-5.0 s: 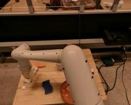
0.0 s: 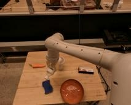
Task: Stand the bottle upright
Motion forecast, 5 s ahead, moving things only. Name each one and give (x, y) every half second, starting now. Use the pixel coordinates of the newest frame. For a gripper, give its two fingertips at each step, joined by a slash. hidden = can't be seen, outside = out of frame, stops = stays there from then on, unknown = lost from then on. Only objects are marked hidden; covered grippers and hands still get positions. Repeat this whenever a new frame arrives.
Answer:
clear plastic bottle with white cap: (51, 70) (52, 70) (54, 70) (56, 70) (57, 70) (59, 70) (61, 70) (62, 70) (64, 70) (66, 70) (67, 70)
robot's right gripper: (52, 68)/(48, 67) (54, 68)/(50, 66) (57, 67)/(54, 65) (59, 68)/(56, 66) (61, 69)/(58, 67) (62, 70)/(60, 67) (63, 70)/(61, 67) (65, 69)/(62, 67) (65, 70)/(62, 67) (66, 70)/(63, 67) (66, 70)/(64, 67)

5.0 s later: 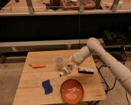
clear plastic bottle with white cap: (67, 70) (68, 70) (68, 69) (68, 69) (68, 69) (69, 69) (69, 69) (69, 68) stops
robot's right gripper: (66, 70)/(64, 67) (66, 70)/(64, 67) (67, 70)/(64, 67) (68, 70)/(65, 66) (68, 69)/(65, 66) (68, 69)/(66, 66) (68, 69)/(66, 65) (69, 68)/(67, 65) (69, 68)/(67, 65) stops

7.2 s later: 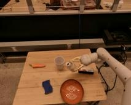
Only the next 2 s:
robot's right gripper: (71, 66)/(70, 62) (72, 66)/(71, 62) (72, 66)/(72, 63) (73, 65)/(73, 61) (73, 64)/(73, 61)

